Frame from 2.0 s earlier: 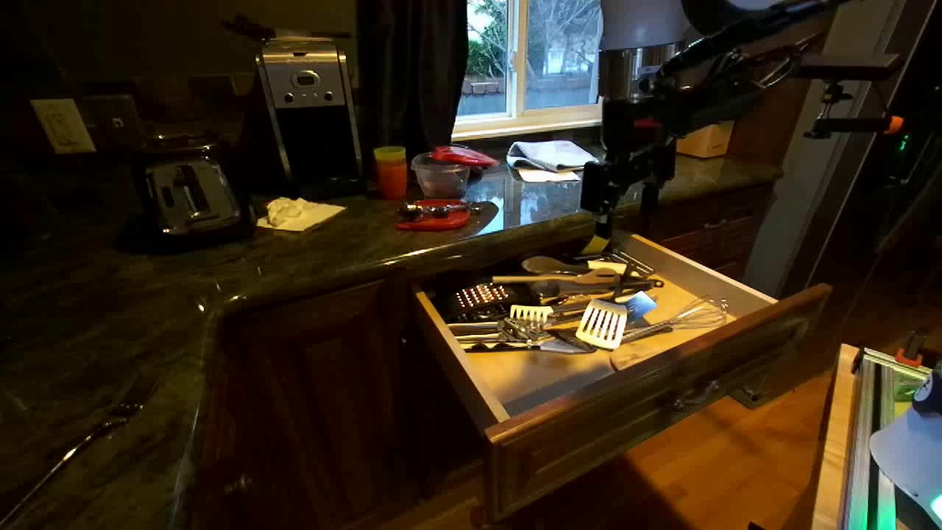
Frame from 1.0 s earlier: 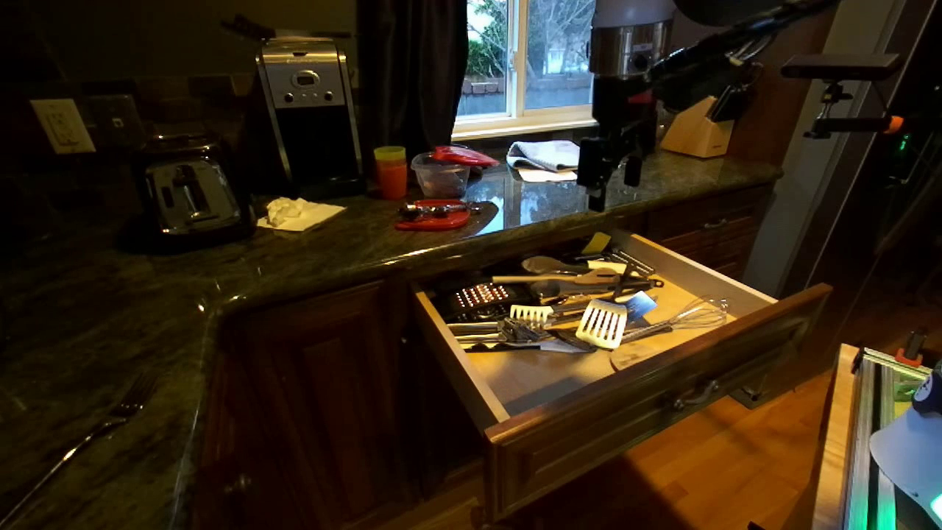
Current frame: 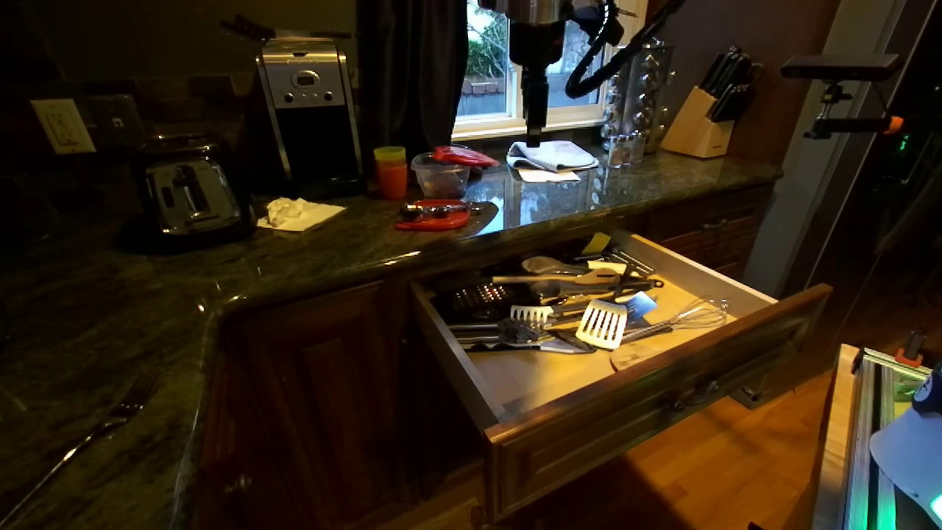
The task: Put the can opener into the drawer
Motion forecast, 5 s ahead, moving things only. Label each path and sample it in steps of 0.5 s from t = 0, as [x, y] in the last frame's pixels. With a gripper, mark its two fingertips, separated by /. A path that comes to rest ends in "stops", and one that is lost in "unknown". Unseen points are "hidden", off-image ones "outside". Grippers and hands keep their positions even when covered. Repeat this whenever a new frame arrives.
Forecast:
gripper: [528, 118]/[533, 145] [503, 126]/[519, 148] [501, 126]/[517, 147] [466, 134]/[481, 151] [439, 163]/[455, 179] [426, 189]/[442, 204] [426, 199]/[442, 213] [431, 210]/[444, 220] [436, 209]/[442, 213] [440, 202]/[440, 202] [437, 200]/[446, 206]

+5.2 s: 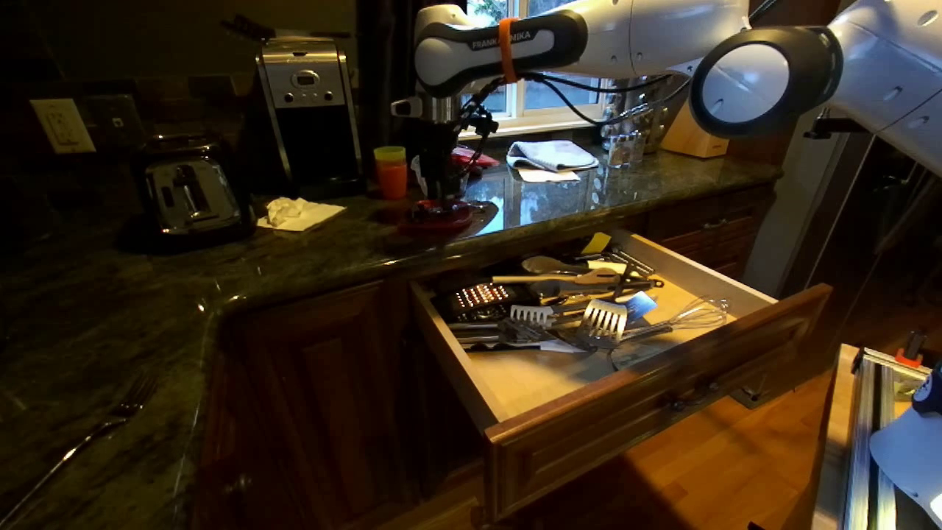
metal can opener: [445, 211] [445, 211] [445, 211] [446, 209] [446, 204] [451, 198] [462, 196] [468, 203] [485, 203] [505, 202] [553, 214]
gripper: [434, 200]/[448, 209] [432, 204]/[450, 218] [434, 210]/[450, 223] [435, 215]/[441, 220] [435, 215]/[438, 218] [441, 205]/[444, 207] [458, 206]/[461, 208] [457, 214]/[461, 216] [459, 212]/[463, 215] [489, 209]/[493, 212] [541, 220]/[546, 223]

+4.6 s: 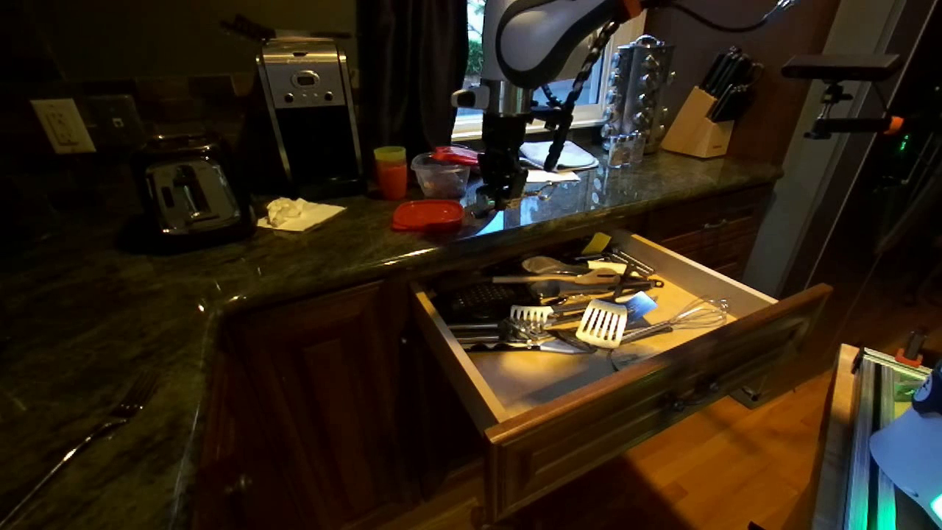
metal can opener: [509, 202] [562, 217] [580, 219] [558, 257] [536, 294] [524, 327] [521, 342] [517, 346] [514, 350] stops
gripper: [496, 209]/[500, 212] [553, 225]/[558, 228] [566, 228]/[572, 231] [553, 246]/[559, 248] [524, 300]/[530, 302] [514, 342]/[518, 344] [518, 351]/[521, 353] [509, 361]/[511, 362] [502, 365]/[503, 368] [499, 359]/[501, 367] [496, 348]/[500, 361]

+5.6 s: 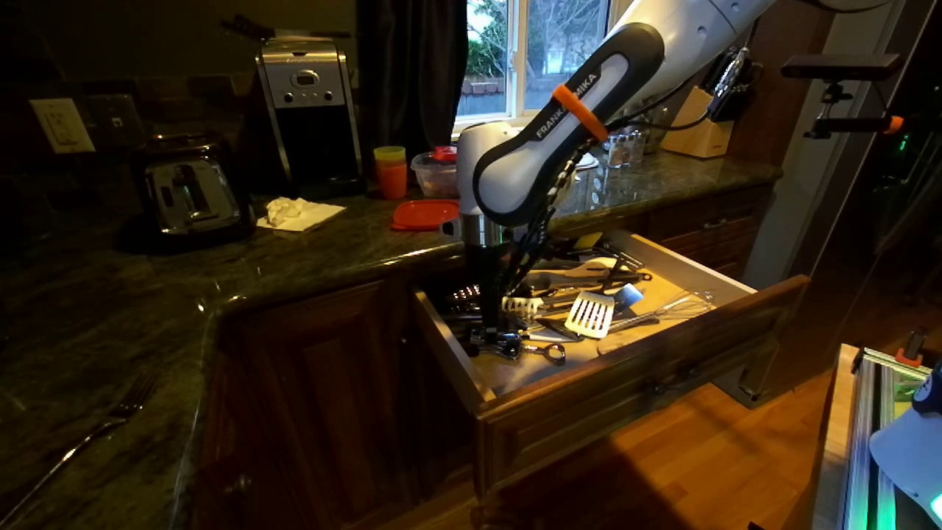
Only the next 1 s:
gripper: [490, 320]/[492, 343] [520, 304]/[518, 330] [593, 279]/[579, 296]

